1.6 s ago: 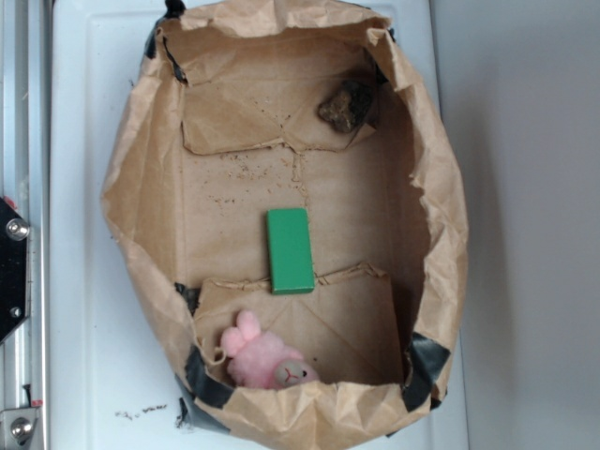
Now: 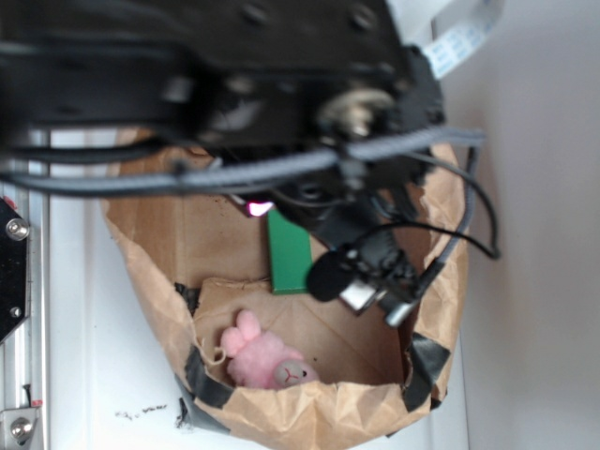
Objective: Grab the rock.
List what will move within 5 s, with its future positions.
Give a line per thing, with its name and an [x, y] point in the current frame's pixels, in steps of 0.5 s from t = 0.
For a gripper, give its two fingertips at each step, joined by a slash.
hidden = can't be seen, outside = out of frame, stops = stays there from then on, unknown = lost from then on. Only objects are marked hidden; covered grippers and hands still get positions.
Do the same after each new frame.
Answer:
robot's right gripper: [284, 190]/[368, 261] [309, 158]/[392, 203] [301, 137]/[382, 179] [296, 135]/[376, 179] [303, 129]/[382, 172] [303, 103]/[378, 145] [273, 99]/[343, 141] [295, 88]/[368, 125] [304, 85]/[376, 120] [309, 67]/[382, 98] [316, 68]/[390, 97]

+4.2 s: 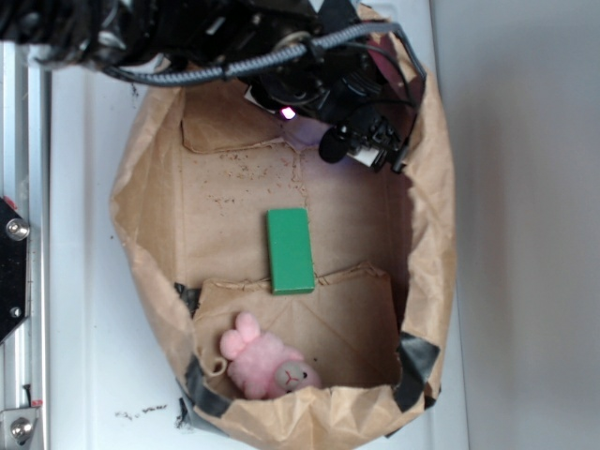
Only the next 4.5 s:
robot's right gripper: [305, 79]/[378, 113] [310, 65]/[383, 95] [322, 77]/[396, 105] [334, 95]/[407, 124] [353, 98]/[419, 124] [358, 94]/[416, 117] [322, 90]/[378, 123] [299, 95]/[352, 146] [273, 86]/[299, 161] [279, 114]/[295, 203]

